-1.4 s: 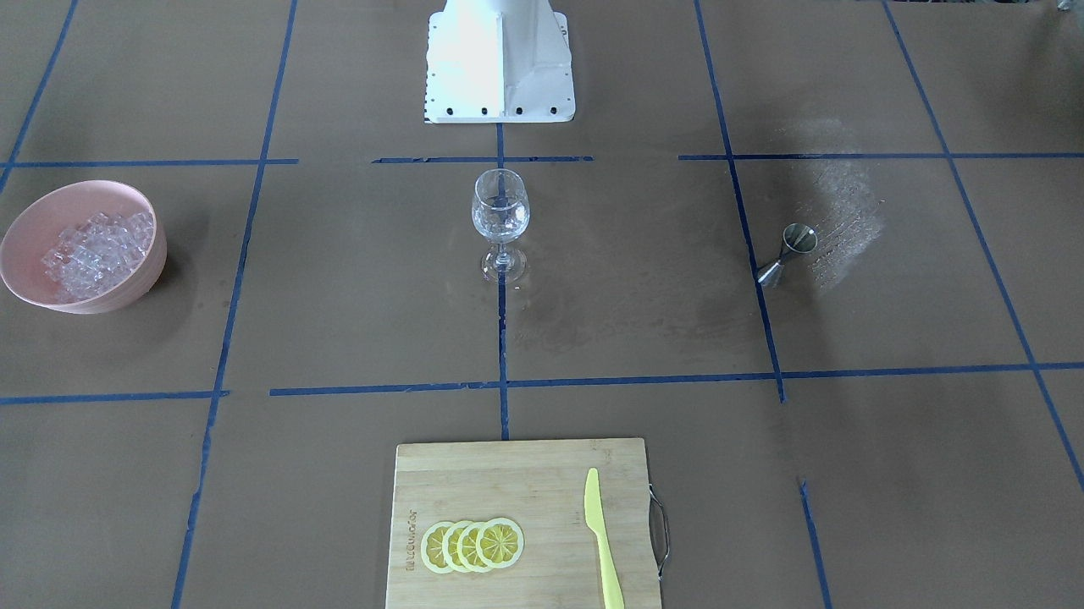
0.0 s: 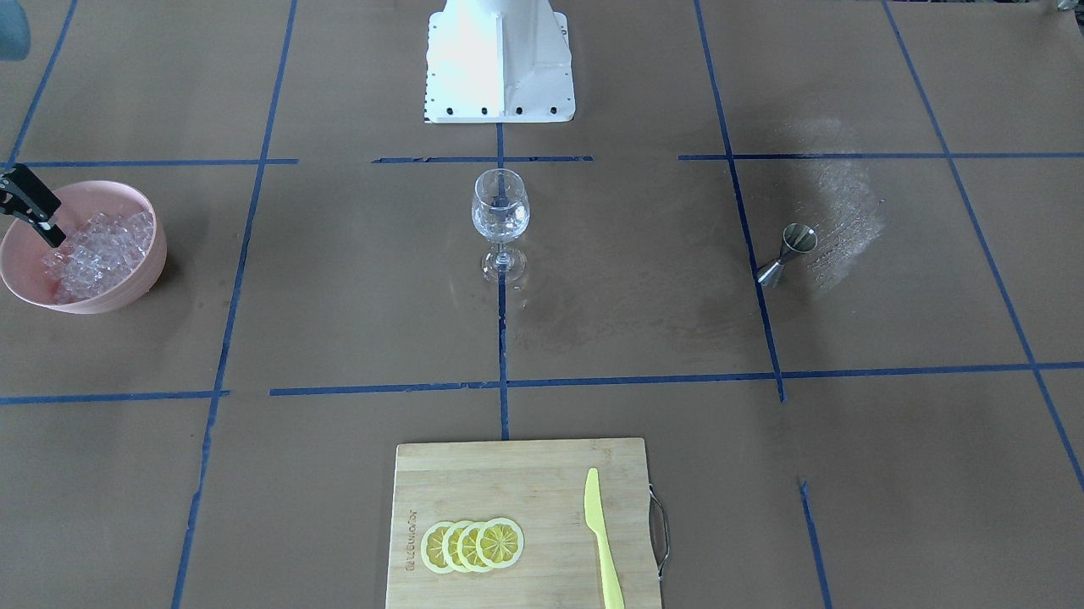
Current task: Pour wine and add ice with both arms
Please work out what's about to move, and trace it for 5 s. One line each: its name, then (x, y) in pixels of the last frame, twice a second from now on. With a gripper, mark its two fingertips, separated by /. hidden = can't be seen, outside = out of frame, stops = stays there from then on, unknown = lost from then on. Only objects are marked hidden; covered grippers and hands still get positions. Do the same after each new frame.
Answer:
clear ice cube: (80, 254) (80, 254) (80, 254) (80, 254) (80, 254) (99, 250) (122, 247) (221, 228) (356, 204) (449, 190) (482, 182)
robot's right gripper: (61, 247)/outside (105, 261)/(55, 258) (94, 262)/(63, 258) (94, 261)/(63, 256) (100, 261)/(71, 257) (96, 259)/(80, 257) (121, 248)/(104, 248) (236, 252)/(216, 252) (375, 208)/(354, 211) (471, 188)/(450, 193) (495, 186)/(475, 190)

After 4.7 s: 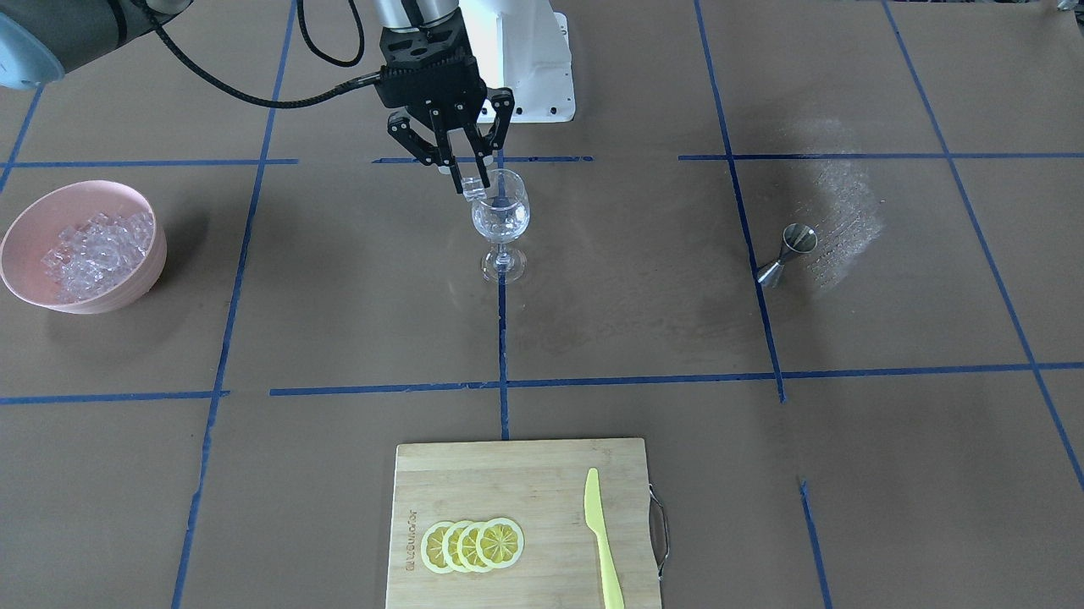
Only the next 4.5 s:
clear ice cube: (476, 186) (486, 180) (495, 175) (497, 191) (499, 207) stops
robot's right gripper: (483, 189)/(462, 194) (498, 183)/(479, 188) (504, 177)/(485, 182) (508, 175)/(484, 180) (527, 159)/(458, 176) (457, 193)/(381, 206) (263, 256)/(175, 273) (8, 277)/outside outside outside

